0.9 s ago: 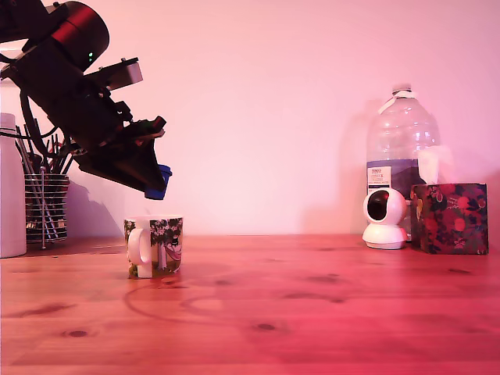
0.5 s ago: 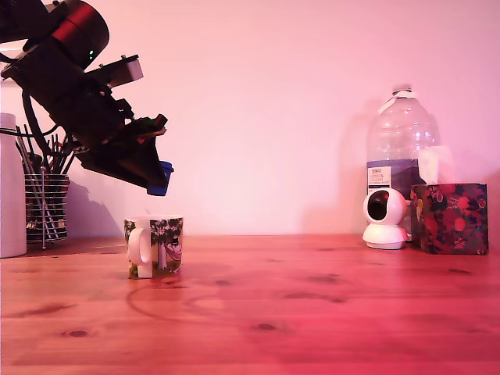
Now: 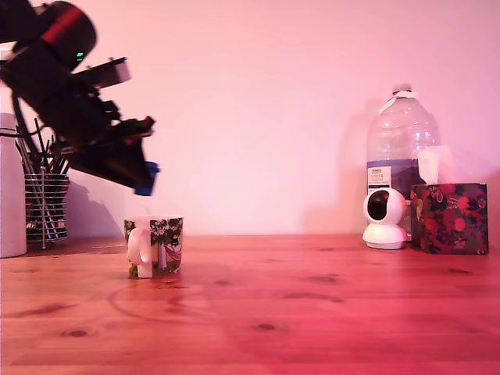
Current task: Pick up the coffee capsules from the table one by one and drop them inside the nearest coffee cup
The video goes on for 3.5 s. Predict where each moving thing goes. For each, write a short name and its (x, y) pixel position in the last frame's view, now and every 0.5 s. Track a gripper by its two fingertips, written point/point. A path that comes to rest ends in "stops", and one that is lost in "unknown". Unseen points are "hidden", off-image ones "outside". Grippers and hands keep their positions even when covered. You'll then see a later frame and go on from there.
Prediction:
blue coffee capsule: (145, 178) (138, 170) (149, 181) (160, 191) hidden hidden hidden hidden
gripper: (136, 186)/(149, 184) (131, 177)/(143, 176) (146, 201)/(159, 199) (153, 198)/(165, 197) (147, 201)/(166, 199) (138, 203)/(159, 201) (130, 145)/(130, 145) (48, 88)/(48, 88)

